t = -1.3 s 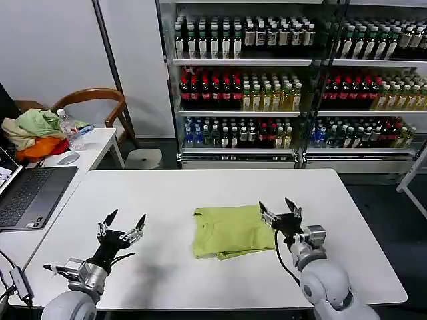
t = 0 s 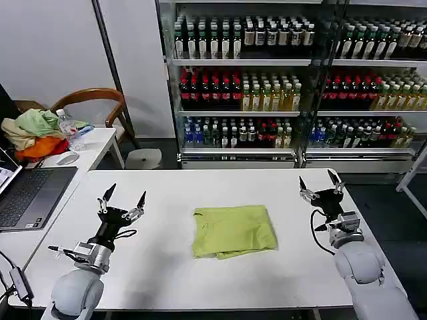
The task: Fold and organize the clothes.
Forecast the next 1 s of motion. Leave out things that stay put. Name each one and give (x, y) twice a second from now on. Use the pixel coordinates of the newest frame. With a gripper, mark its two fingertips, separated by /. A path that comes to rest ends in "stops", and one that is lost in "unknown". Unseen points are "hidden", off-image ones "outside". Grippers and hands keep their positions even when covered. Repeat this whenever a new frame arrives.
robot's right gripper: (300, 177)/(324, 172) (300, 182)/(323, 176) (290, 186)/(313, 179)

